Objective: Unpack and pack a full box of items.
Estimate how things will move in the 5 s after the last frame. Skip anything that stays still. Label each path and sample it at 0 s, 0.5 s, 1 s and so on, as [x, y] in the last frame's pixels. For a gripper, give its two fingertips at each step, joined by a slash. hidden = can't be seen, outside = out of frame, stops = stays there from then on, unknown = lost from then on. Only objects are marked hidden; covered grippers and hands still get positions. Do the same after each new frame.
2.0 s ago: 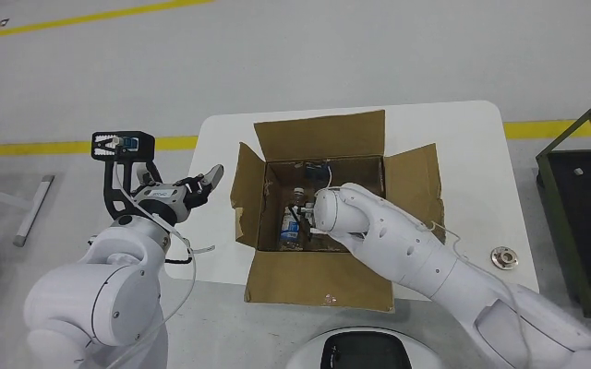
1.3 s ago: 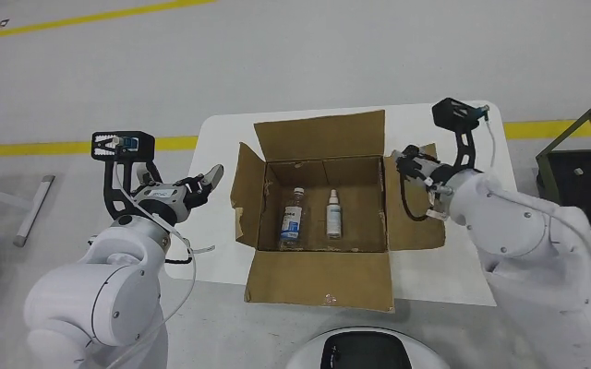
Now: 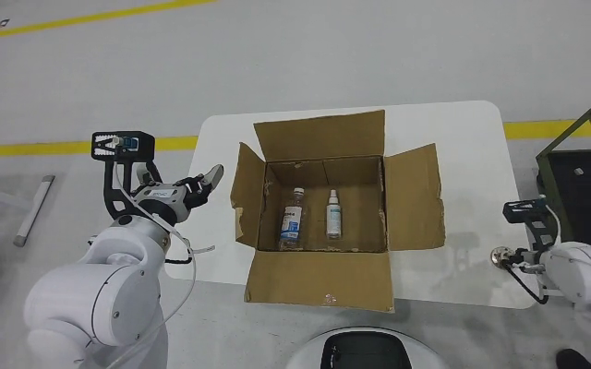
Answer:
round metal flange: [504, 258] [504, 258] [504, 258] [504, 258] [504, 258] [504, 258] [502, 241] [478, 174] [395, 177] [344, 179] hidden
robot's right gripper: [505, 258]/[542, 256] [492, 255]/[525, 252] [496, 258]/[529, 255] [497, 258]/[530, 256] [496, 259]/[526, 258] [497, 260]/[525, 259] [506, 253]/[511, 253] [494, 158]/[498, 160] [380, 167]/[383, 166] [345, 193]/[349, 192] [344, 201]/[352, 199]

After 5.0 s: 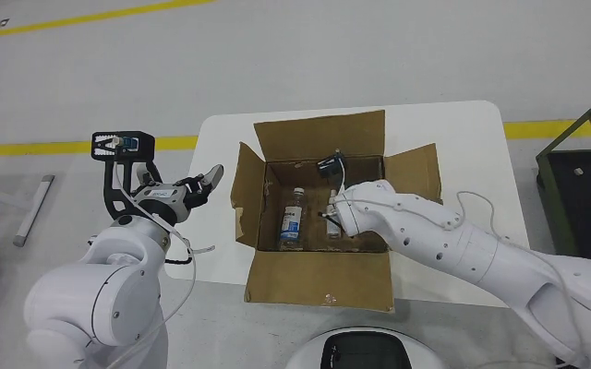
round metal flange: hidden [338, 209] [338, 209] [338, 209] [339, 209] [370, 206] [370, 206] [370, 207] [366, 207] [358, 207] [358, 207]
cardboard box: [327, 208] [327, 208] [327, 208] [327, 208] [331, 208] [366, 202] [369, 203] [371, 204] [366, 204] [353, 204] [353, 204]
clear water bottle with blue label: [292, 220] [292, 220] [289, 219] [289, 219] [290, 219] [321, 215] [321, 215] [321, 215] [318, 215] [311, 216] [312, 216]
small white spray bottle: [333, 216] [317, 218] [323, 218] [323, 218] [323, 218] [356, 215] [356, 215] [356, 216] [351, 216] [342, 216] [344, 216]
robot's right gripper: [344, 201]/[352, 199] [315, 184]/[344, 177] [411, 124]/[437, 145] [449, 171]/[441, 197] [421, 191]/[421, 191] [463, 186]/[463, 186] [509, 167]/[501, 188] [553, 186]/[553, 187] [456, 176]/[457, 176] [406, 196]/[406, 196] [415, 170]/[416, 170]

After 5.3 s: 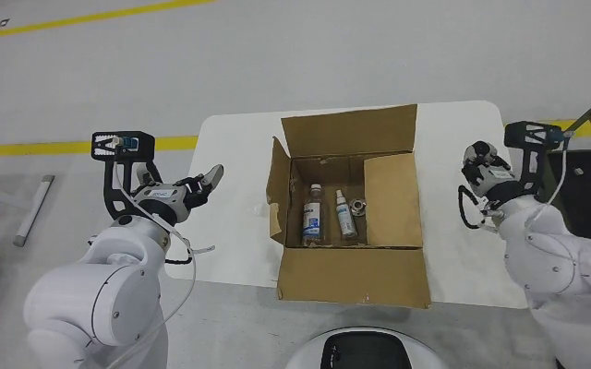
robot's left gripper: [149, 171]/[225, 170] [149, 171]/[225, 170] [168, 170]/[234, 176] [242, 190]/[243, 190] [263, 184]/[264, 185] [306, 206]/[306, 206] [310, 218]/[311, 219] [305, 218]/[305, 218] [305, 218]/[305, 219] [304, 220]/[305, 220] [272, 206]/[303, 232]
robot's right gripper: [465, 147]/[466, 147] [461, 153]/[462, 153] [466, 132]/[466, 132] [487, 131]/[487, 131] [474, 115]/[475, 115] [427, 106]/[428, 106] [410, 104]/[411, 104] [415, 125]/[415, 125] [450, 115]/[450, 115] [404, 99]/[404, 99] [395, 137]/[396, 137]

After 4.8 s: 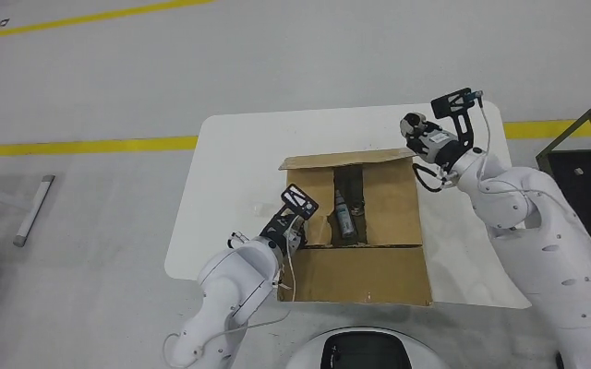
robot's left gripper: [297, 214]/[305, 221] [237, 206]/[288, 242] [192, 223]/[245, 256] [215, 239]/[260, 281] [250, 241]/[284, 295] [239, 201]/[286, 247] [236, 186]/[286, 221] [240, 189]/[288, 223] [227, 188]/[278, 219] [220, 184]/[274, 213] [232, 196]/[279, 224]
robot's right gripper: [399, 122]/[399, 122] [386, 155]/[387, 154] [374, 172]/[375, 172] [375, 174]/[375, 174] [372, 176]/[373, 176] [392, 151]/[393, 151] [412, 133]/[413, 133] [371, 168]/[372, 168] stops

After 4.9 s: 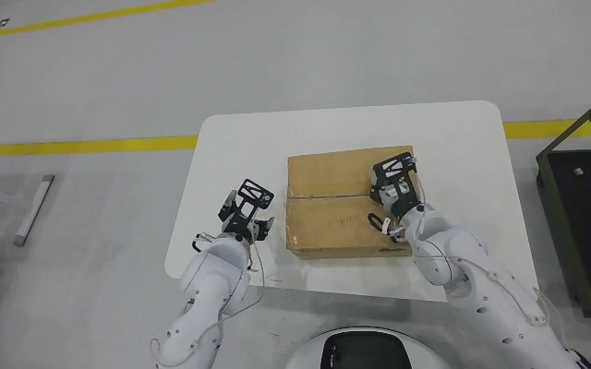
robot's left gripper: [226, 194]/[274, 222] [250, 191]/[296, 219] [242, 180]/[294, 201] [243, 166]/[296, 187] [258, 152]/[312, 178] [294, 144]/[345, 181] [333, 144]/[378, 189] [365, 147]/[407, 195] [355, 134]/[404, 181] [269, 153]/[328, 184] [233, 161]/[294, 187]
robot's right gripper: [370, 171]/[371, 171] [368, 173]/[369, 173] [367, 175]/[367, 175] [365, 177]/[365, 176] [381, 162]/[382, 162] [473, 150]/[473, 150] [495, 166]/[496, 166] [517, 168]/[517, 168] [494, 164]/[510, 166] [459, 165]/[496, 162] [427, 177]/[472, 162]

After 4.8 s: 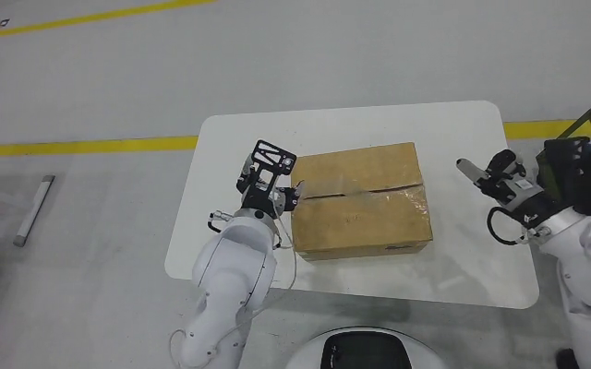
robot's left gripper: [244, 159]/[305, 186] [219, 165]/[280, 189] [211, 167]/[274, 189] [206, 168]/[270, 187] [214, 163]/[278, 183] [239, 159]/[296, 179] [299, 177]/[299, 177] [311, 184]/[311, 184] [313, 188]/[313, 188] stops
robot's right gripper: [455, 164]/[497, 158] [380, 212]/[428, 178] [355, 231]/[398, 185] [368, 195]/[378, 186] [391, 183]/[391, 183] [406, 188]/[407, 188] [408, 189]/[408, 188] [409, 191]/[409, 191] [411, 194]/[412, 194] [399, 202]/[437, 173] [436, 165]/[440, 164]

